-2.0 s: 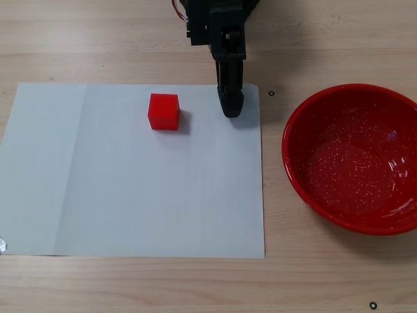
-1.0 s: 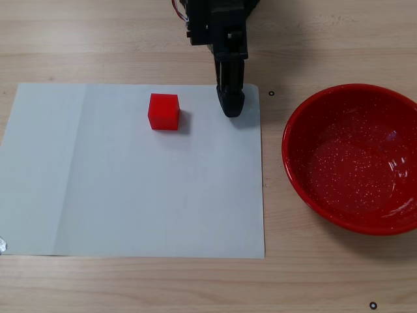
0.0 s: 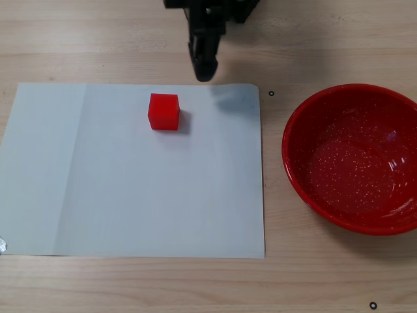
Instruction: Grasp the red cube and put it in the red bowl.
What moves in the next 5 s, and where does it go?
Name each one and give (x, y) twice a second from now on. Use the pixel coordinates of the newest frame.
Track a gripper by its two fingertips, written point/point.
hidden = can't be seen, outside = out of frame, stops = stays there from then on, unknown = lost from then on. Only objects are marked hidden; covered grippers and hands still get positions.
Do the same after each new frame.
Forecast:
red cube: (164, 112) (164, 112) (164, 112) (164, 112) (164, 112) (164, 112) (164, 112) (164, 112) (161, 110) (165, 109) (172, 108)
black robot gripper: (205, 80)/(203, 76) (187, 86)/(186, 81) (170, 91)/(170, 86) (159, 119)/(160, 92) (159, 140)/(161, 93) (163, 151)/(164, 95) (162, 152)/(164, 96) (161, 154)/(164, 96) (159, 140)/(162, 96) (163, 135)/(166, 96) (171, 136)/(173, 95)

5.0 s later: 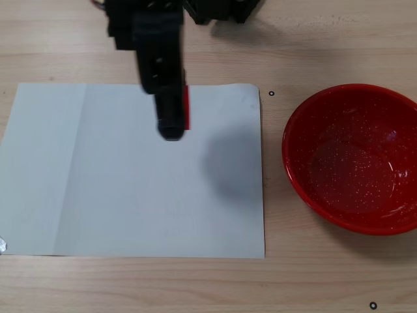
red cube: (172, 108) (253, 105) (324, 106) (354, 132) (361, 182) stops
black robot gripper: (171, 136)/(173, 95) (263, 130)/(244, 95) (343, 129)/(307, 99) (373, 143)/(333, 116) (365, 141)/(328, 116) (316, 118)/(295, 102) (268, 94)/(263, 88) (244, 110)/(241, 104) (227, 125)/(225, 119) (234, 135)/(232, 128) (233, 126)/(230, 120)

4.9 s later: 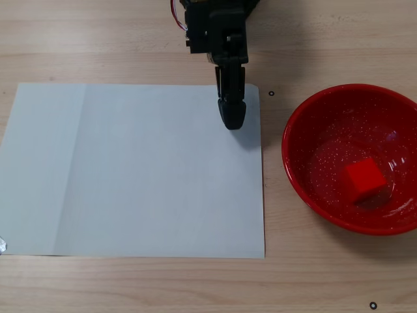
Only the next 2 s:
black robot gripper: (234, 128)/(231, 122) (227, 117)/(226, 112) stops

